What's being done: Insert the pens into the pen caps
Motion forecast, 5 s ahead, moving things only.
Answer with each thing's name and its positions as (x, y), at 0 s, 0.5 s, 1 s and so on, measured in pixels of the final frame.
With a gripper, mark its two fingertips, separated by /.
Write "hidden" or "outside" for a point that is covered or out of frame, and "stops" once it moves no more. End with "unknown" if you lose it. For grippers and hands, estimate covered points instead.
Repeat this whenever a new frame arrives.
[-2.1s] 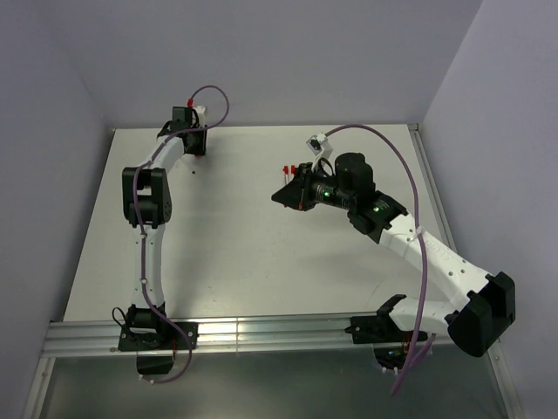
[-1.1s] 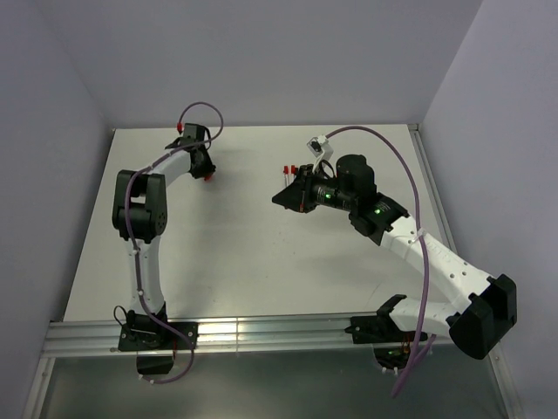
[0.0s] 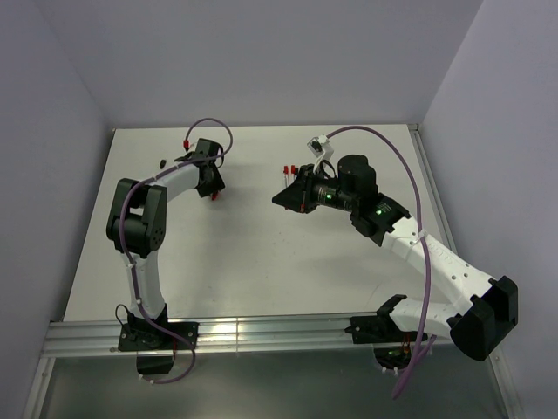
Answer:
red pen cap: (214, 195) (214, 196) (214, 196) (215, 196) (244, 172) (255, 135) (255, 132) (261, 137) (262, 139) stops
white pen with red tip: (285, 191) (285, 191) (285, 191) (284, 192) (278, 192) (270, 181) (264, 171) stops
robot's left gripper: (209, 193)/(218, 190) (213, 194)/(220, 192) (213, 195)/(218, 193) (214, 195)/(217, 194) (244, 166)/(247, 164) (254, 131)/(255, 130) (254, 125)/(254, 125) (262, 131)/(262, 131) (263, 133)/(263, 133) stops
robot's right gripper: (274, 198)/(275, 198) (274, 198)/(275, 198) (274, 198)/(275, 198) (273, 201)/(274, 200) (265, 204)/(266, 203) (257, 190)/(257, 189) (251, 181)/(252, 180) stops

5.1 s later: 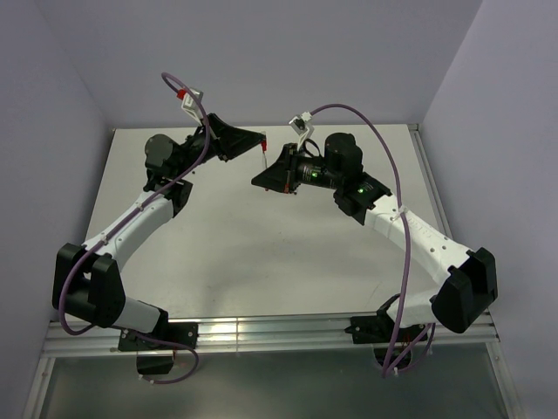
red pen cap: (263, 141) (264, 142) (265, 144) (268, 148) (269, 148) (271, 148) (272, 150) (275, 153) (275, 154) stops
white pen with red tip: (266, 170) (266, 171) (267, 171) (269, 170) (271, 170) (272, 170) (274, 171) (276, 174) (277, 175) stops
robot's left gripper: (264, 135)/(264, 136) (264, 136)/(264, 136) (265, 137)/(265, 137) (268, 142)/(268, 142) (270, 143)/(270, 143) (271, 143)/(272, 143) (273, 145)/(273, 145) (275, 148)/(276, 148) stops
robot's right gripper: (252, 181)/(253, 180) (254, 181)/(254, 180) (254, 181)/(255, 181) (256, 180)/(257, 179) (258, 180)/(259, 180) (260, 179)/(261, 178) (262, 180)/(263, 180) (264, 183)/(265, 183) stops

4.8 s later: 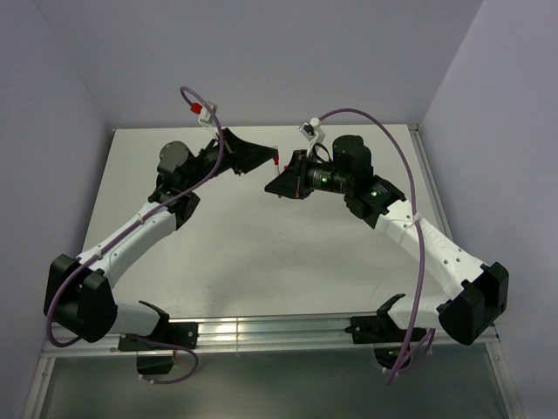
red pen cap: (276, 156) (276, 159) (279, 162) (279, 167) (280, 166) (281, 165) (282, 162) (280, 153) (279, 146) (267, 151) (257, 159)
white pen with red tip: (278, 177) (279, 179) (282, 182) (283, 187) (283, 187) (283, 186) (283, 184) (281, 176) (279, 168) (268, 174) (260, 181)
robot's left gripper: (276, 152)/(277, 152) (277, 154)/(278, 155) (280, 158)/(282, 158) (280, 164)/(281, 165) (281, 164)/(282, 164) (282, 162)/(283, 163) (283, 158)/(284, 159) (282, 164)/(286, 167) (265, 164)/(271, 169) (247, 147)/(259, 153) (250, 142)/(260, 149)
robot's right gripper: (266, 186)/(267, 186) (267, 188)/(268, 188) (271, 191)/(271, 191) (272, 197)/(272, 197) (272, 197)/(273, 197) (272, 196)/(273, 196) (270, 193)/(271, 193) (268, 186)/(268, 186) (266, 175)/(267, 175) (254, 184)/(255, 184) (247, 192)/(248, 191)

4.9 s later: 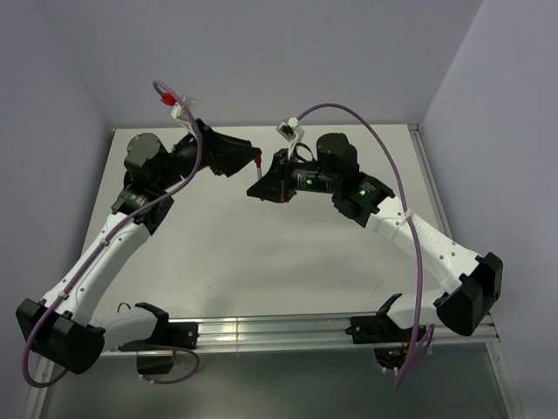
red pen cap: (257, 159) (255, 159) (255, 160) (261, 164) (266, 164) (267, 158) (269, 155) (271, 156) (274, 157) stops
white pen with red tip: (260, 181) (258, 181) (258, 182) (265, 185) (270, 185) (272, 179) (274, 176) (276, 177) (278, 178) stops
robot's left gripper: (249, 142)/(259, 148) (253, 145)/(262, 151) (260, 151)/(261, 152) (267, 158)/(268, 158) (274, 161)/(274, 161) (276, 155)/(276, 156) (277, 151)/(278, 152) (279, 152)/(280, 153) (282, 154)/(282, 154) stops
robot's right gripper: (247, 192)/(248, 191) (245, 191)/(245, 191) (245, 192)/(246, 192) (251, 195)/(252, 194) (258, 196)/(259, 195) (262, 190)/(262, 189) (263, 186)/(264, 185) (265, 186)/(266, 186) stops

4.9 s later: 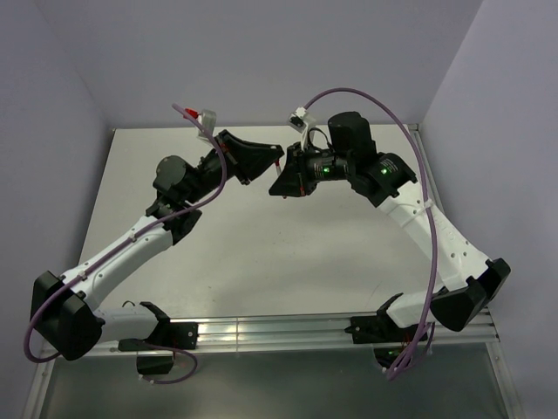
red pen cap: (276, 156) (276, 156) (277, 158) (276, 151) (274, 150) (274, 153) (276, 161) (274, 166) (270, 168) (265, 166) (263, 158)
white pen with red tip: (281, 178) (282, 177) (282, 179) (280, 173) (277, 172) (277, 175) (279, 183) (275, 187) (271, 190) (266, 188) (266, 180)
robot's left gripper: (285, 155)/(286, 156) (286, 155)/(286, 156) (286, 157)/(286, 158) (284, 149)/(284, 150) (282, 142)/(283, 143) (282, 153)/(283, 153) (281, 155)/(282, 156) (278, 161)/(278, 161) (275, 163)/(275, 163) (270, 163)/(271, 163) (267, 149)/(267, 149)
robot's right gripper: (269, 188)/(270, 187) (270, 187)/(271, 186) (272, 189)/(273, 188) (269, 183)/(270, 183) (265, 179)/(266, 178) (266, 170)/(268, 169) (265, 171)/(269, 170) (266, 176)/(271, 173) (267, 178)/(272, 175) (267, 180)/(274, 176) (266, 190)/(272, 187)

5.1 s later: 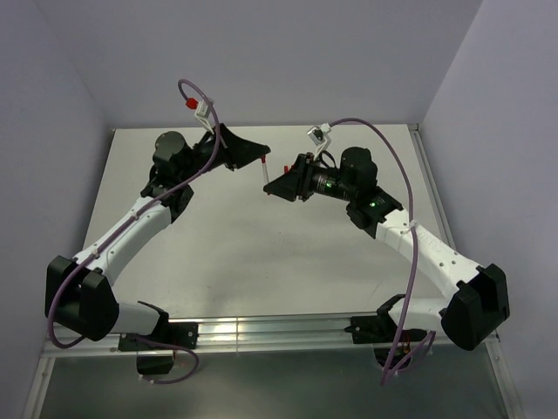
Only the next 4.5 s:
red pen cap: (262, 155) (263, 152) (264, 154) (261, 157) (258, 148) (257, 143) (259, 145) (262, 148) (263, 145) (272, 168)
white pen with red tip: (266, 176) (267, 174) (268, 176) (266, 178) (263, 169) (262, 164) (266, 166) (269, 168) (269, 166) (273, 189)
robot's right gripper: (264, 187)/(270, 185) (261, 187)/(265, 185) (260, 187)/(262, 186) (260, 188)/(260, 188) (257, 177)/(257, 177) (255, 172)/(256, 172) (258, 167)/(259, 167) (258, 160)/(259, 160) (259, 158)/(260, 158) (269, 136)/(271, 136)

